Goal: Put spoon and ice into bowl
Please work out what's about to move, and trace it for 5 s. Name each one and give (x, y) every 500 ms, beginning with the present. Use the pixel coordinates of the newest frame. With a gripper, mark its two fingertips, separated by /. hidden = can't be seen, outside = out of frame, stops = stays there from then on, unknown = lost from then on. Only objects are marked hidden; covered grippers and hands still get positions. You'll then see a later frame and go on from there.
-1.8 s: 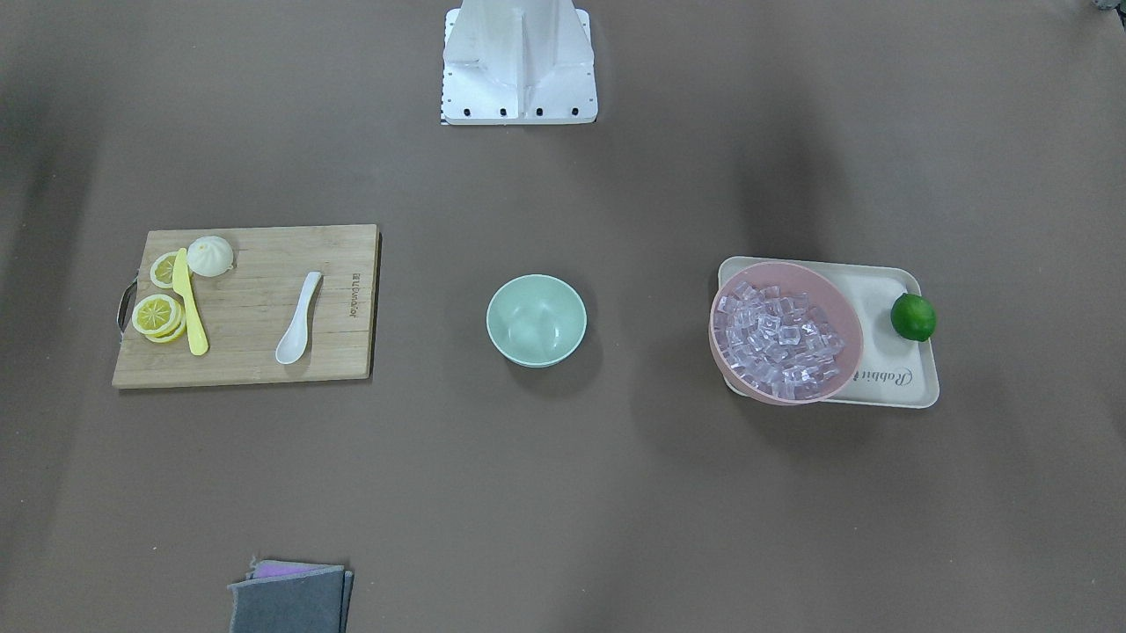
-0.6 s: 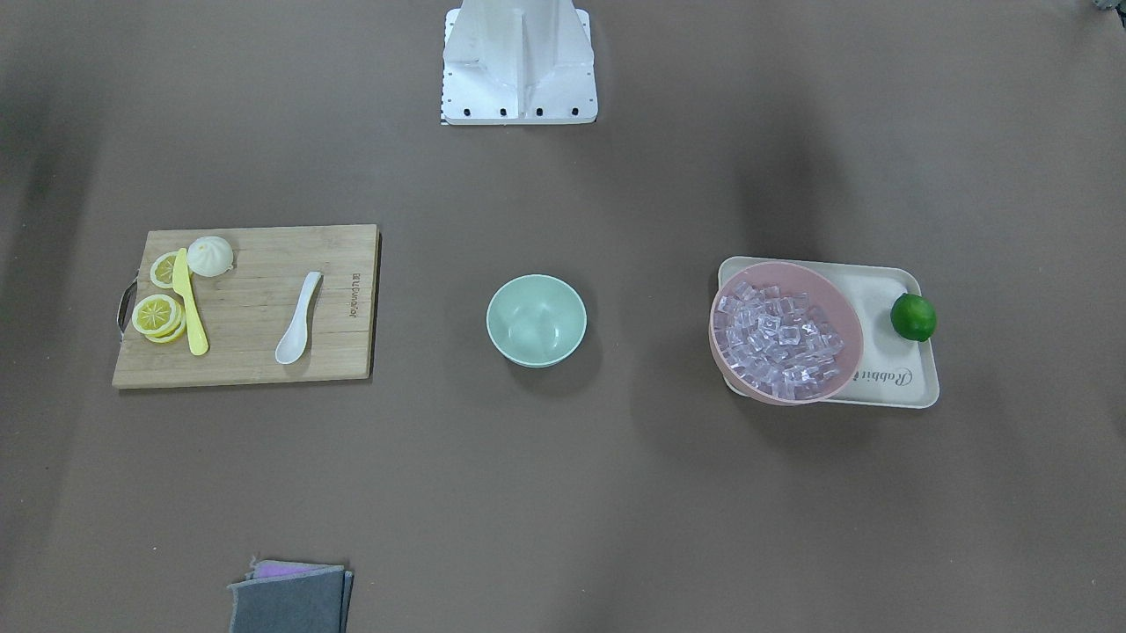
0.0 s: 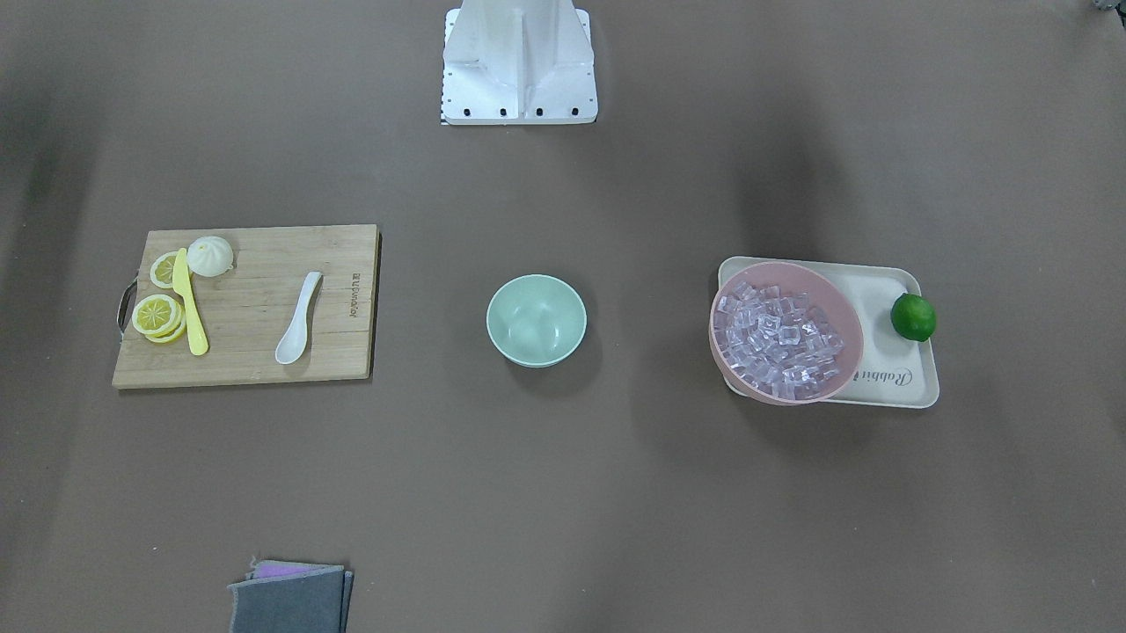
robot's left gripper: outside outside outside outside outside outside outside (1091, 286)/(1019, 258) (948, 304)/(883, 279) (811, 322)/(749, 301) (809, 339)/(747, 321)

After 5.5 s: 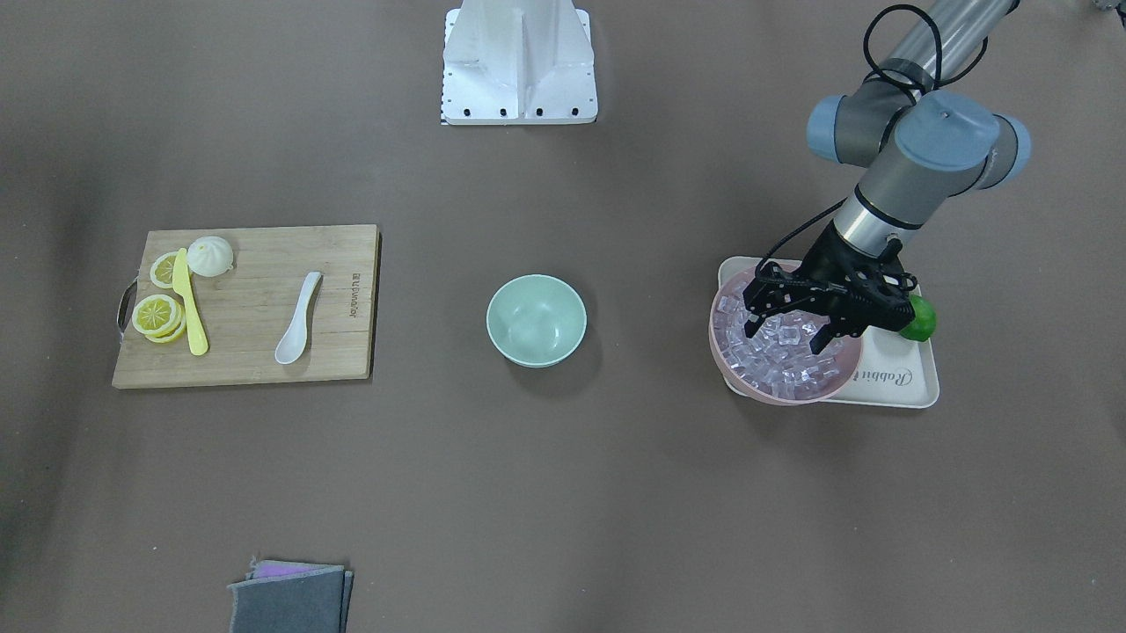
robot's left gripper: (809, 351)/(748, 335) (802, 354)/(747, 340) (789, 357)/(738, 344) (777, 361)/(744, 353) (766, 358)/(756, 355) (774, 350)/(773, 350) (801, 355)/(756, 342) (793, 355)/(758, 345) (786, 357)/(756, 349) stops
robot's right gripper: outside (54, 267)/outside (94, 271)/(33, 276) (134, 280)/(72, 284) (143, 281)/(82, 286) (147, 280)/(85, 285) stops

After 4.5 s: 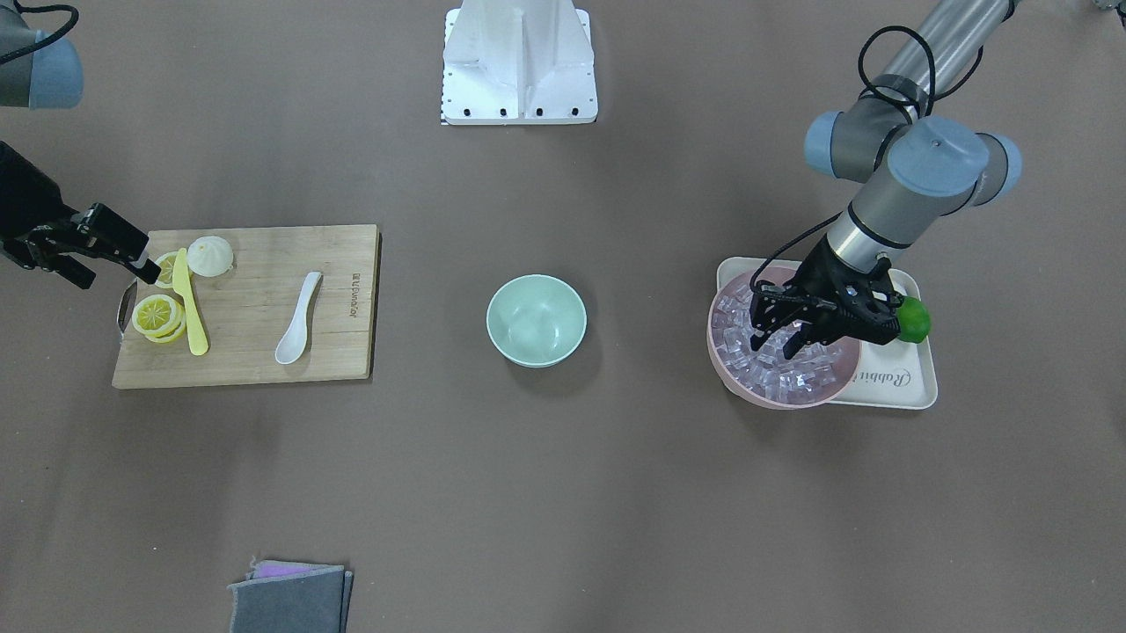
clear ice cube: (771, 353) (771, 351) (775, 349) (782, 347) (781, 345) (761, 341) (751, 339) (748, 338) (745, 338) (740, 335) (692, 329)
robot's left gripper: (780, 353)/(750, 345) (782, 352)/(752, 344) (773, 349)/(759, 345) (783, 347)/(769, 343) (782, 348)/(768, 343) (767, 341)/(752, 336) (750, 341)/(735, 336) (749, 342)/(733, 337) (747, 341)/(732, 336) (742, 338)/(726, 333) (705, 333)/(690, 327)
robot's right gripper: (153, 278)/(92, 283) (155, 276)/(93, 282) (155, 276)/(93, 281) (163, 275)/(101, 281) (231, 278)/(168, 285) (300, 285)/(237, 287) (334, 300)/(275, 299) (335, 303)/(289, 303) (326, 305)/(292, 305) (316, 304)/(305, 304) (316, 302)/(304, 302)

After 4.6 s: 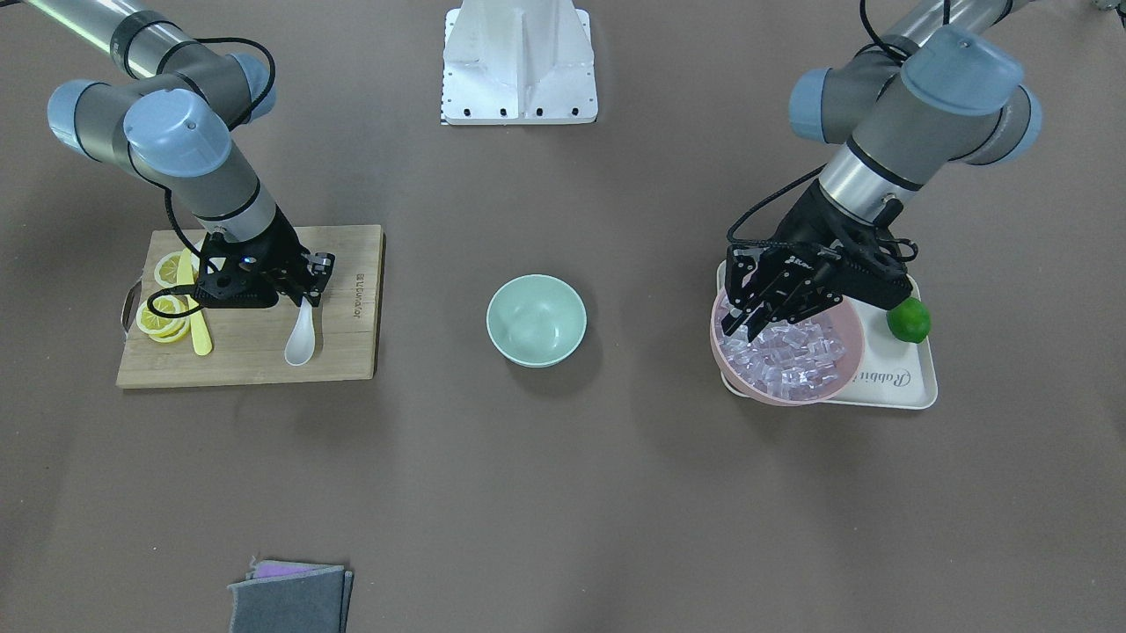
white ceramic spoon: (303, 325) (325, 318) (348, 311) (371, 303) (419, 299) (470, 294) (515, 294) (540, 306) stops
clear ice cube: (739, 334) (675, 327) (610, 320) (546, 314) (537, 314) (534, 316) stops
robot's left gripper: (739, 338)/(724, 333) (669, 326)/(654, 320) (570, 309)/(556, 304) (554, 306)/(532, 300) (617, 312)/(557, 289) (746, 337)/(678, 306) (826, 347)/(755, 314) (850, 353)/(779, 320) (861, 354)/(789, 323) (943, 352)/(868, 324) (1092, 335)/(1009, 311)
robot's right gripper: (316, 303)/(304, 303) (321, 299)/(309, 299) (353, 288)/(340, 288) (385, 276)/(372, 277) (422, 259)/(410, 260) (480, 263)/(468, 264) (521, 271)/(509, 272) (551, 279)/(538, 280) (564, 283)/(510, 285) (436, 277)/(364, 290) (234, 275)/(158, 287)

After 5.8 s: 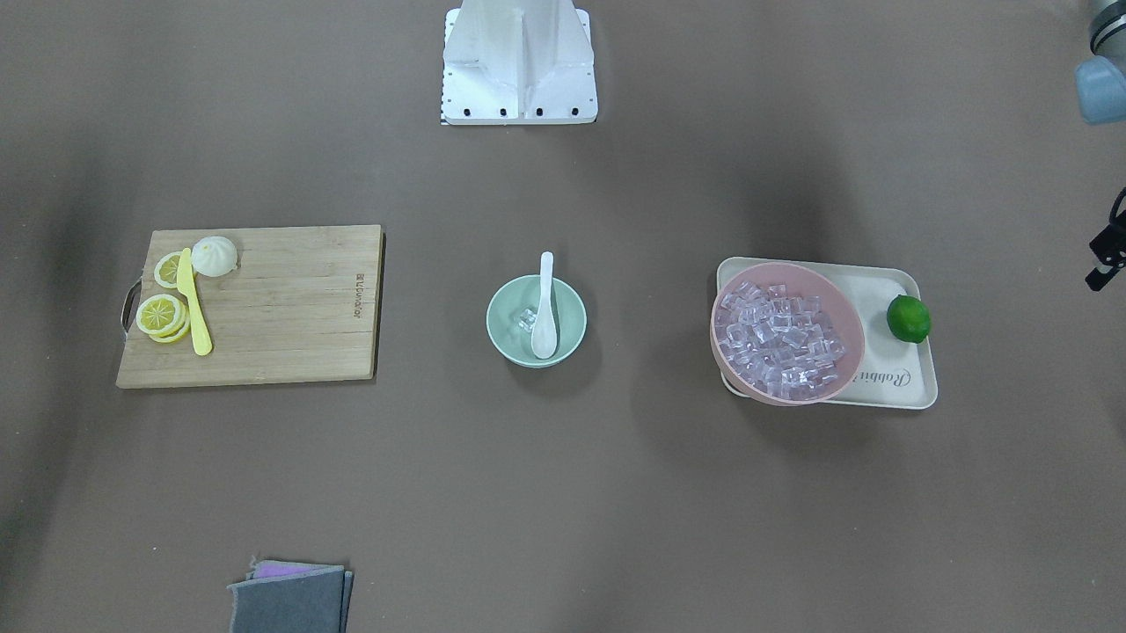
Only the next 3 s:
robot's left gripper: outside/(1092, 288) outside outside outside stops

